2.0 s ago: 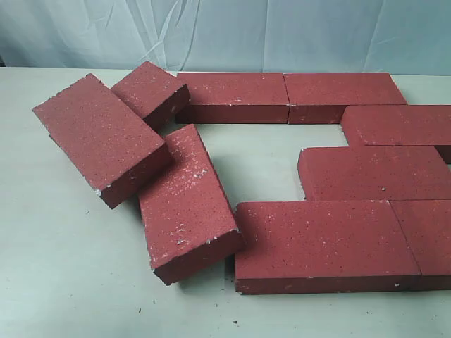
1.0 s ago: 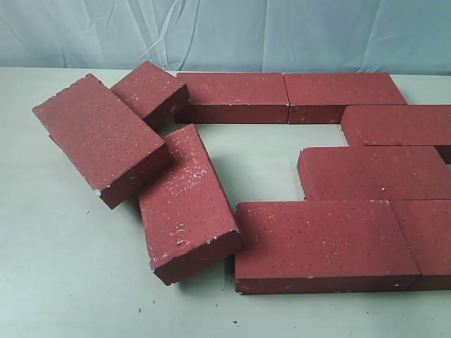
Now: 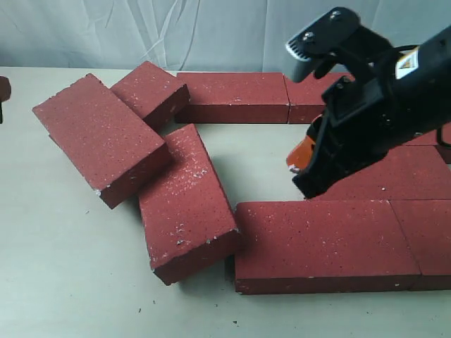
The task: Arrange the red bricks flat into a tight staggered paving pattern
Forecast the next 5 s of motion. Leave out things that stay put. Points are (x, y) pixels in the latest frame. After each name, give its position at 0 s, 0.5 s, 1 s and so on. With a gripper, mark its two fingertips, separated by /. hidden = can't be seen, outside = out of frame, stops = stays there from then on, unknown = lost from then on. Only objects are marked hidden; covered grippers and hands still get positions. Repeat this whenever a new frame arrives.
red brick with white speckles: (187, 203) (187, 203) (187, 200) (187, 186) (193, 171) (194, 170) (194, 170) (202, 161) (209, 155) (212, 152) (215, 150)
red brick with chipped end: (103, 139) (103, 139) (103, 139) (102, 135) (101, 126) stops
robot's left gripper: (3, 87)/(3, 87) (81, 118)/(81, 118) (101, 134)/(101, 134) stops
robot's right gripper: (293, 162)/(293, 162) (235, 240)/(235, 240) (204, 286)/(204, 286) (225, 228)/(225, 228) (261, 156)/(261, 156) (169, 243)/(169, 243) (170, 246)/(170, 246) (197, 206)/(197, 206) (226, 176)/(226, 176) (207, 201)/(207, 201) (212, 202)/(212, 202)

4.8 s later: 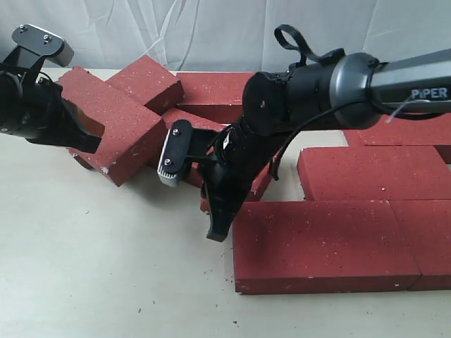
red brick with white speckles: (213, 151) (219, 147) (225, 143) (230, 138) stops
red brick with chipped end: (101, 126) (101, 126) (101, 126) (101, 126) (101, 126) (101, 126) (95, 126) (88, 129) (86, 131) stops
robot's left gripper: (101, 131)/(101, 131) (101, 131)/(101, 131) (100, 130)/(101, 130) (101, 129)/(101, 129) (141, 153)/(142, 153) (177, 177)/(177, 178) (150, 176)/(150, 176) (107, 183)/(107, 183) (169, 130)/(169, 130) (164, 128)/(165, 128) (159, 133)/(159, 134)
robot's right gripper: (204, 210)/(204, 210) (229, 186)/(229, 186) (249, 167)/(249, 167) (261, 156)/(261, 156) (255, 147)/(255, 147) (253, 160)/(253, 160) (253, 158)/(253, 158) (253, 158)/(253, 158) (259, 156)/(259, 156) (259, 150)/(259, 150) (253, 183)/(253, 183)

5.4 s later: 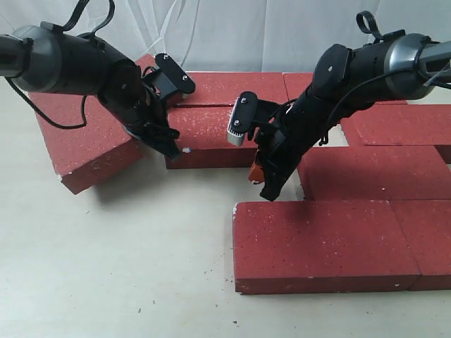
red brick with white speckles: (231, 137) (234, 136) (237, 135) (240, 135) (242, 134) (253, 134) (259, 134) (268, 135) (277, 136) (277, 136) (282, 135)
robot's left gripper: (161, 137)/(161, 137) (164, 140)/(164, 140) (169, 137)/(170, 137) (176, 137)/(176, 137) (175, 137)/(175, 137) (184, 139)/(184, 139) (193, 136)/(193, 137) (197, 137)/(198, 137) (217, 141)/(217, 141) (195, 138)/(195, 138) (211, 135)/(211, 135)
robot's right gripper: (251, 180)/(251, 180) (251, 162)/(251, 162) (251, 152)/(251, 152) (258, 166)/(258, 166) (265, 155)/(265, 155) (277, 154)/(277, 154) (292, 138)/(292, 138) (294, 127)/(294, 127) (295, 126)/(295, 126) (293, 126)/(293, 126) (317, 120)/(317, 120)

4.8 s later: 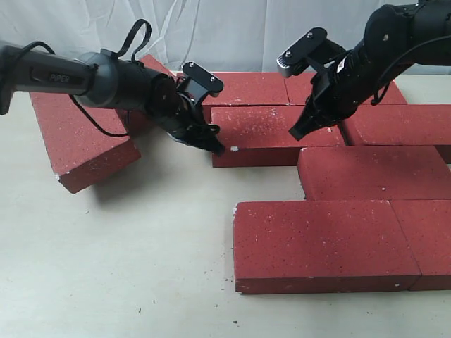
red brick with white speckles: (277, 136) (289, 134) (291, 135) stops
robot's left gripper: (204, 138)/(204, 139) (223, 133)/(223, 133) (227, 135)/(227, 135) (195, 141)/(195, 141) (138, 76)/(138, 76) (33, 105)/(33, 105) (25, 84)/(26, 84) stops
robot's right gripper: (309, 122)/(309, 122) (317, 120)/(317, 120) (315, 120)/(315, 120) (309, 125)/(309, 125) (268, 143)/(268, 143) (163, 135)/(165, 135) (109, 123)/(148, 137) (116, 126)/(149, 144) (109, 130)/(140, 149) (101, 138)/(133, 158) (94, 144)/(121, 160)

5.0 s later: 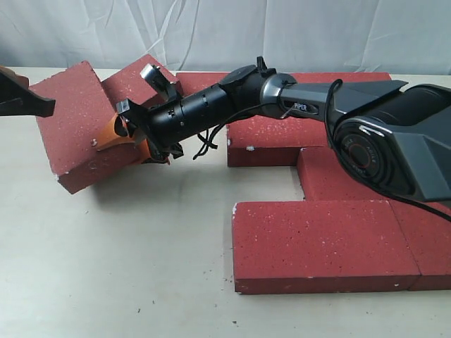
red brick with chipped end: (83, 127) (80, 130) (103, 125) (122, 162) (125, 182) (117, 191) (113, 197) (111, 203) (112, 200) (118, 184) (125, 180)
robot's left gripper: (26, 84)/(26, 84) (26, 84)/(26, 84) outside outside outside outside outside outside outside outside outside
robot's right gripper: (94, 144)/(121, 160) (94, 146)/(116, 161) (126, 148)/(148, 153) (176, 164)/(191, 148) (189, 204)/(185, 174) (191, 203)/(187, 172) (184, 183)/(189, 129) (144, 151)/(158, 129) (113, 261)/(113, 261) (134, 180)/(134, 180) (204, 117)/(204, 117)

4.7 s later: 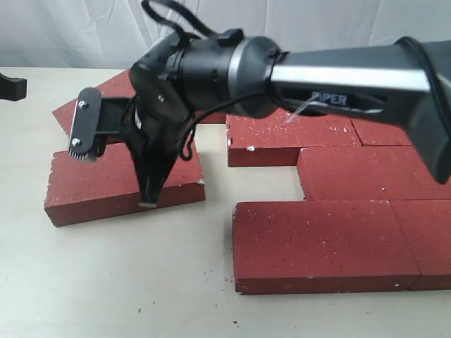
red brick with chipped end: (125, 180) (125, 180) (125, 180) (125, 180) (124, 180) (122, 181) (135, 184) (147, 187) (152, 187) (153, 189) (156, 189)
robot's left gripper: outside outside outside (26, 181)/(27, 181) (34, 178)/(34, 178) (44, 178)/(45, 178) (59, 179)/(59, 179) (73, 180)/(73, 180) (74, 180)/(74, 180) (69, 171)/(69, 171) (81, 176)/(81, 176)
robot's right gripper: (149, 163)/(149, 163) (227, 131)/(227, 131) (231, 150)/(231, 150) (221, 165)/(221, 165) (202, 175)/(202, 175) (201, 177)/(201, 177) (208, 188)/(208, 188) (229, 188)/(229, 188) (237, 191)/(237, 191) (236, 181)/(236, 181) (236, 181)/(236, 181)

